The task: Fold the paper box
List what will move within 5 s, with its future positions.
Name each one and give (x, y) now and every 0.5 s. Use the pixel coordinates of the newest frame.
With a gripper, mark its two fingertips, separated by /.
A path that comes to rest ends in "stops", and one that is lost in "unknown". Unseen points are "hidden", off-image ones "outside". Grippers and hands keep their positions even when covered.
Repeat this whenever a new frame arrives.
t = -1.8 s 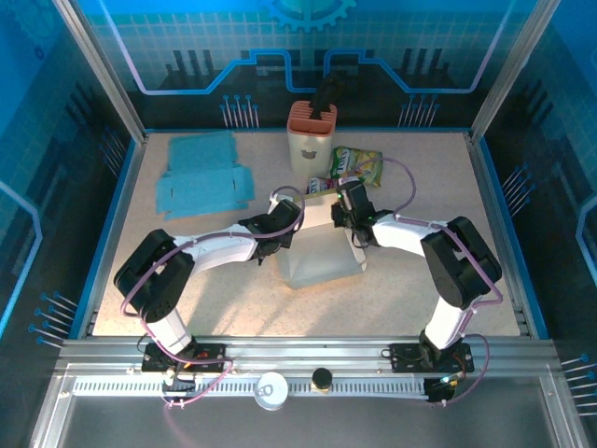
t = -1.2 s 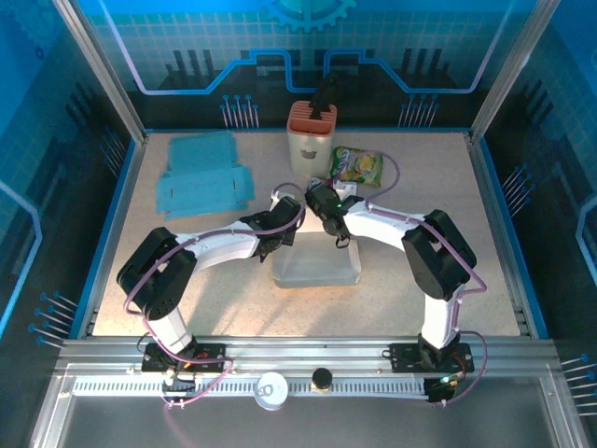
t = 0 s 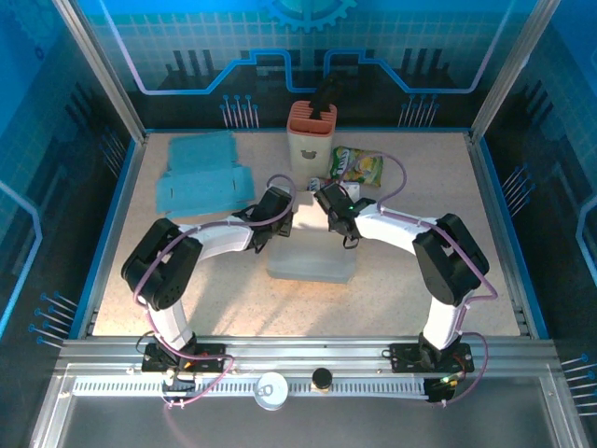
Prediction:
yellow paper box: (312, 238) (311, 237) (305, 239) (303, 238) (301, 238) (300, 237) (306, 241) (332, 249) (346, 253) (353, 254) (356, 255)
robot's left gripper: (281, 217)/(281, 218) (276, 218)/(277, 218) (266, 215)/(280, 215) (272, 210)/(273, 210) (269, 209)/(269, 209) (257, 214)/(279, 214) (244, 217)/(269, 211) (249, 234)/(270, 230) (260, 253)/(278, 252) (278, 265)/(293, 264) (282, 257)/(292, 255)
robot's right gripper: (349, 217)/(349, 217) (346, 217)/(346, 217) (343, 217)/(343, 217) (341, 217)/(341, 217) (339, 217)/(339, 217) (339, 217)/(339, 217) (349, 232)/(349, 232) (378, 269)/(378, 269) (380, 289)/(380, 289) (361, 281)/(369, 299) (396, 231)/(403, 241)

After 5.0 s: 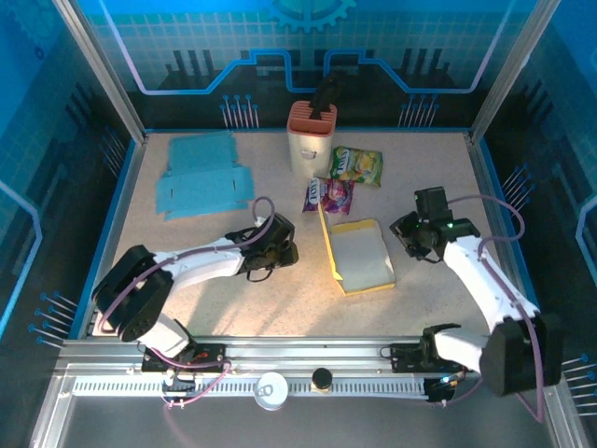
yellow paper box: (356, 255) (356, 255) (355, 255) (352, 256) (326, 252) (314, 245) (312, 240) (312, 239) (311, 238) (309, 237) (306, 237)
robot's left gripper: (282, 257)/(292, 255) (306, 246)/(312, 244) (320, 242)/(322, 242) (320, 239)/(322, 238) (335, 217)/(337, 216) (312, 205)/(328, 202) (252, 229)/(276, 228) (246, 238)/(270, 240) (259, 228)/(271, 230) (264, 226)/(267, 227) (265, 224)/(265, 224)
robot's right gripper: (395, 231)/(403, 242) (386, 234)/(390, 236) (377, 232)/(380, 234) (375, 239)/(378, 241) (362, 265)/(366, 268) (355, 257)/(364, 265) (351, 206)/(370, 202) (340, 210)/(358, 197) (337, 206)/(350, 195) (336, 203)/(343, 197) (335, 204)/(343, 196)

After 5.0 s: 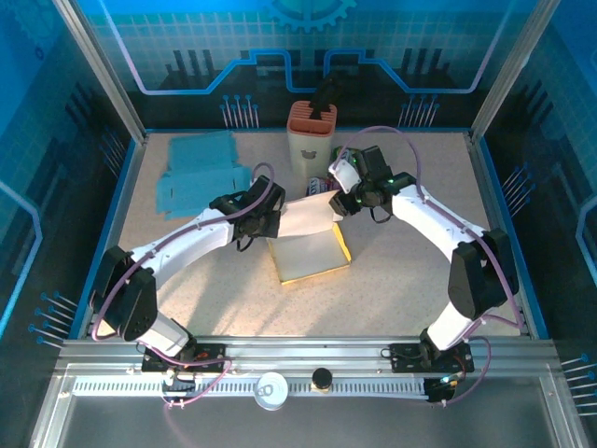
yellow paper box: (306, 237) (303, 236) (303, 235) (302, 234) (306, 241) (308, 245) (316, 251) (321, 255) (326, 258) (329, 261) (326, 263)
robot's left gripper: (265, 224)/(265, 224) (263, 220)/(263, 220) (263, 218)/(264, 218) (263, 217)/(263, 217) (272, 218)/(272, 218) (276, 231)/(277, 231) (284, 235)/(284, 235) (286, 237)/(286, 237) (289, 243)/(289, 243) (292, 247)/(292, 247) (284, 261)/(294, 262)
robot's right gripper: (335, 204)/(344, 196) (339, 202)/(350, 193) (336, 203)/(339, 200) (335, 202)/(335, 202) (341, 218)/(341, 218) (345, 234)/(345, 234) (334, 257)/(358, 255) (347, 249)/(369, 253) (361, 227)/(375, 242) (356, 245)/(368, 257) (355, 257)/(366, 267)

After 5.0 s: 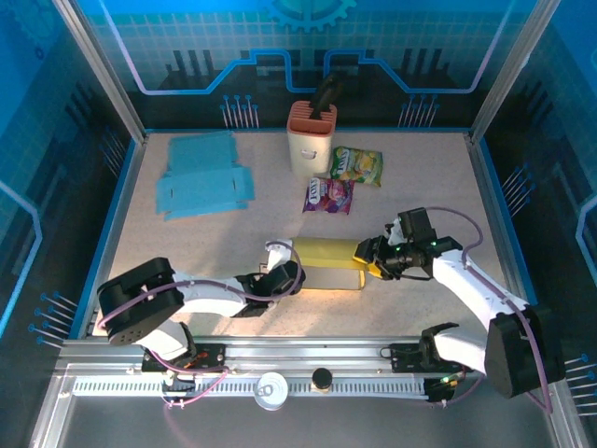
robot's left gripper: (284, 261)/(294, 262) (276, 278)/(297, 281) (281, 292)/(303, 295) (274, 289)/(294, 293) (253, 252)/(274, 244) (280, 254)/(293, 250) (289, 254)/(296, 252) (289, 256)/(295, 254) stops

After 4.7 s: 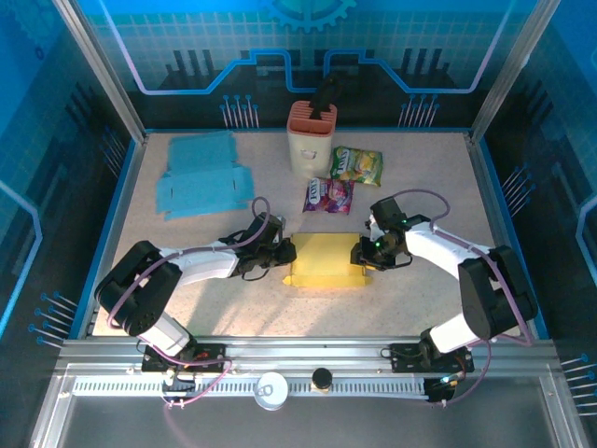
yellow paper box: (327, 259) (327, 259) (326, 259) (325, 250) (332, 243) (346, 243) (350, 245) (334, 252) (321, 261) stops
robot's left gripper: (292, 255)/(294, 254) (293, 256)/(294, 255) (292, 254)/(292, 254) (282, 258)/(291, 254) (299, 252)/(317, 268) (308, 247)/(318, 269) (319, 249)/(323, 260) (309, 257)/(314, 268) (297, 274)/(302, 284) (302, 266)/(305, 275) (300, 260)/(305, 274)
robot's right gripper: (354, 263)/(364, 265) (352, 251)/(370, 258) (343, 253)/(357, 260) (339, 239)/(345, 244) (352, 232)/(356, 238) (362, 234)/(364, 242) (362, 233)/(366, 243) (399, 214)/(403, 232) (368, 255)/(378, 269) (348, 253)/(358, 268) (344, 247)/(349, 256)

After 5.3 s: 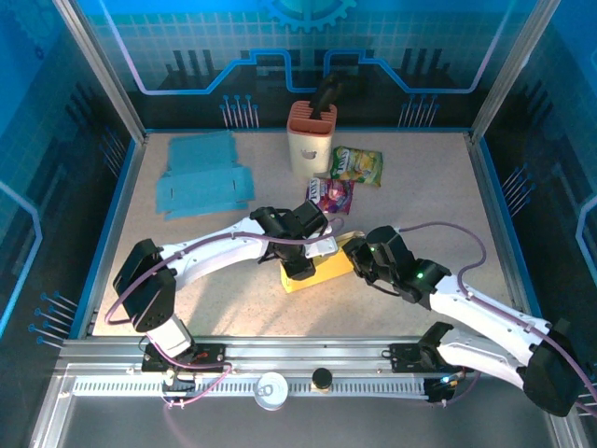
robot's right gripper: (346, 248)/(349, 255) (346, 250)/(348, 255) (370, 219)/(382, 228) (353, 235)/(365, 235) (349, 240)/(360, 240) (354, 245)/(361, 244) (358, 248)/(362, 247) stops

